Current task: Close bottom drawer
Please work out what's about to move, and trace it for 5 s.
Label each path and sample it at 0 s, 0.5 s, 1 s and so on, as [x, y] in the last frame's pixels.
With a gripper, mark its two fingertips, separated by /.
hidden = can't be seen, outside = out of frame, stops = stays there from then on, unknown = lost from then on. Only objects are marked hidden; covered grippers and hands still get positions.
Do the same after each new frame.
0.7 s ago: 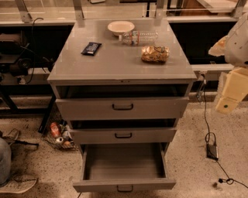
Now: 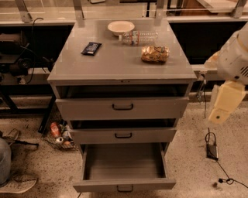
robot gripper with yellow fingers: [215, 122]/[208, 123] [199, 145]/[193, 146] [183, 167]/[179, 168] [180, 173]/[176, 175] [172, 189]/[169, 190] [160, 196]/[157, 196] [155, 196]/[153, 196] [154, 196]/[152, 196] [152, 196]/[150, 196] [151, 196]/[150, 195] [152, 193]/[151, 190]

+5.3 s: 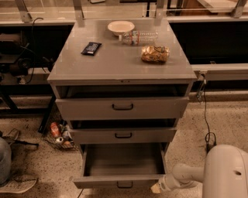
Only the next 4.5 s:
gray drawer with black handle: [124, 166] [124, 166] [124, 166] [124, 163] [124, 160] [124, 159] [124, 156] [124, 154] [124, 152] [124, 151]
robot gripper with yellow fingers: [153, 189]/[152, 188] [152, 189]/[151, 187] [150, 188]/[149, 186] [148, 183]/[147, 180] [147, 181]/[146, 178] [144, 173]/[143, 170] [141, 166]/[139, 163] [139, 162]/[138, 160] [139, 158]/[138, 156] [137, 154]/[136, 152]

